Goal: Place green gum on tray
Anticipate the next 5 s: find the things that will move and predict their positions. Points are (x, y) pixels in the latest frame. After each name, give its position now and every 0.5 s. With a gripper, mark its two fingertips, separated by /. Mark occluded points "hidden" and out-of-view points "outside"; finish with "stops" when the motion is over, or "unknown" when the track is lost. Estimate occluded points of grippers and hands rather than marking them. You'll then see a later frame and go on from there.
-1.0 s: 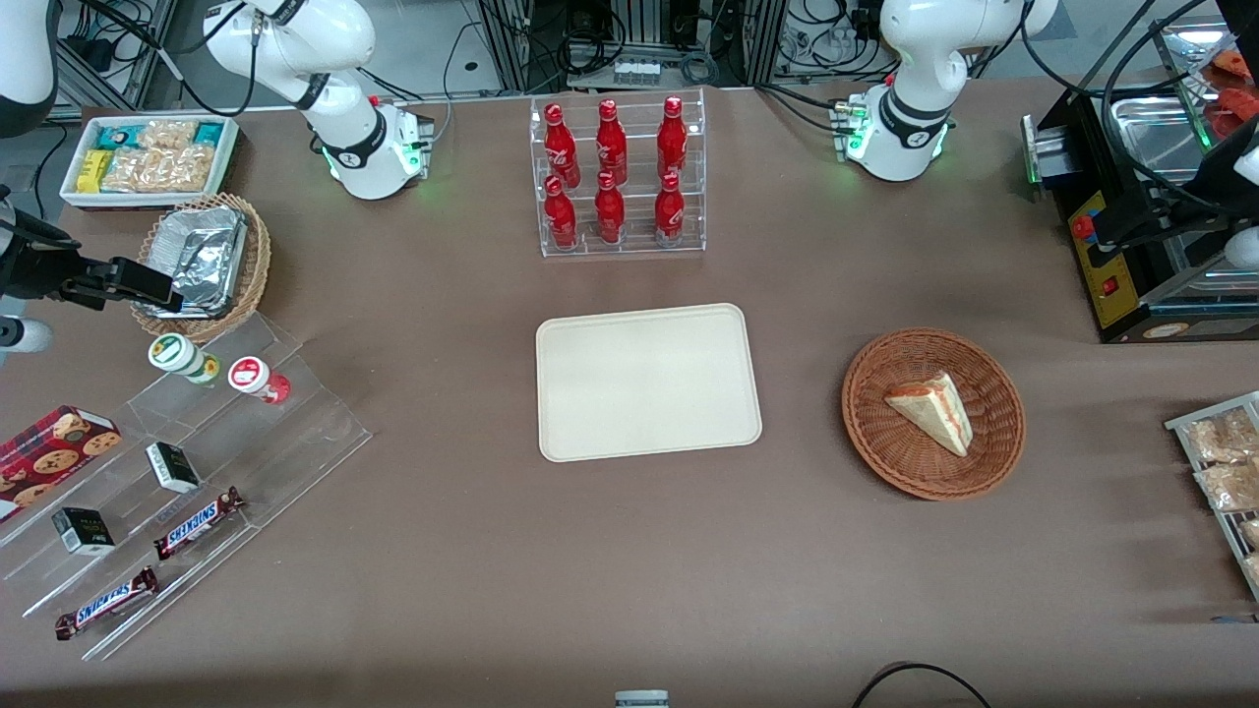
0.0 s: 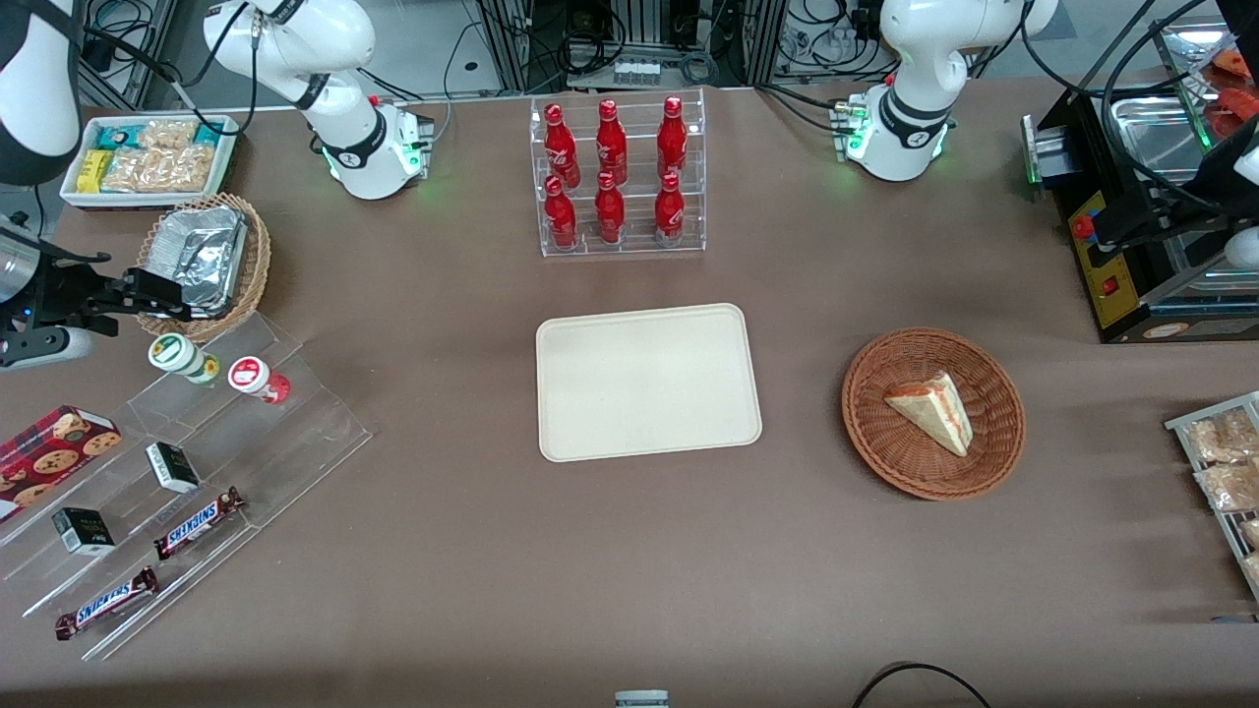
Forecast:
green gum bottle: (183, 358) (183, 358) (183, 358) (183, 358) (183, 358) (183, 358) (183, 358) (179, 355) (189, 345) (290, 328) (404, 325)
gripper: (120, 330)/(188, 316) (94, 343)/(157, 313) (106, 363)/(166, 331) (118, 375)/(178, 343) (135, 376)/(193, 345) (139, 374)/(195, 344) (145, 374)/(197, 346) (156, 372)/(191, 353) (139, 353)/(175, 330) (231, 336)/(270, 316) (380, 322)/(421, 311)

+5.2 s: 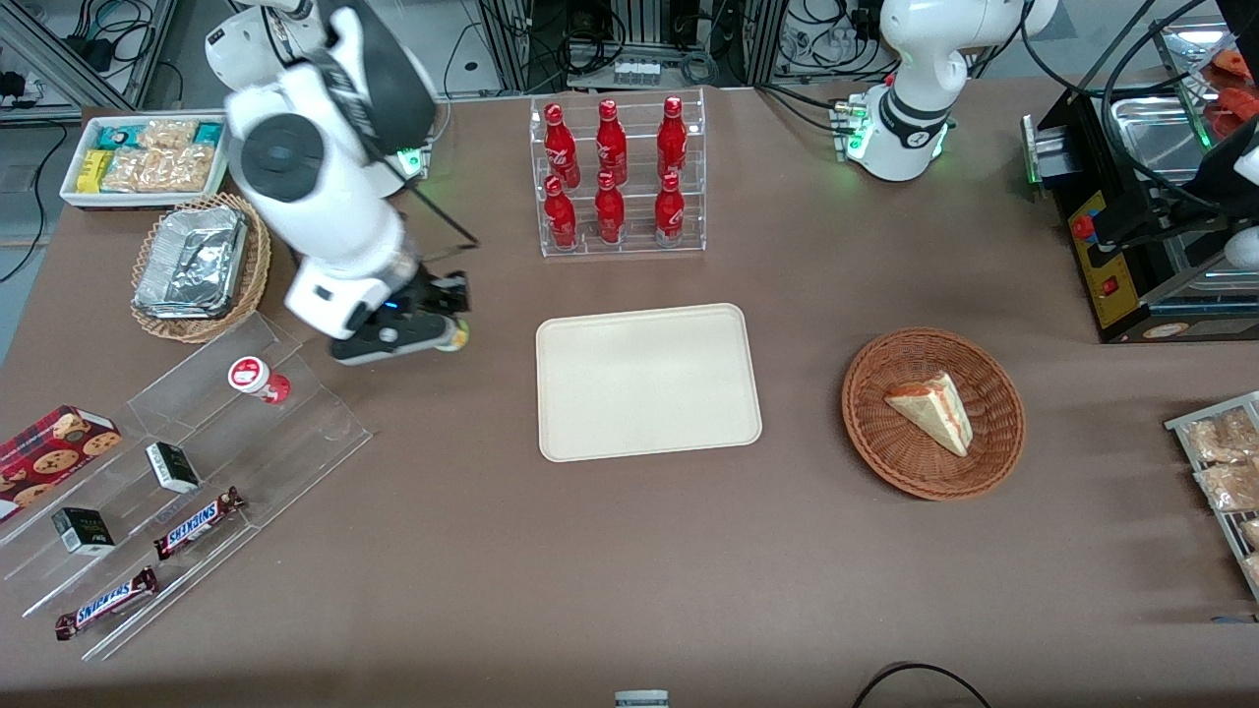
green gum bottle: (447, 330) hidden hidden hidden hidden hidden (645, 370) stops
gripper: (416, 331)/(457, 322) (520, 358)/(558, 354) (605, 371)/(639, 369) (621, 374)/(653, 372) (627, 370)/(659, 368) (621, 372)/(669, 368) (585, 382)/(640, 385) (423, 328)/(490, 332) (243, 304)/(311, 306) (152, 292)/(222, 294) (144, 295)/(216, 292)

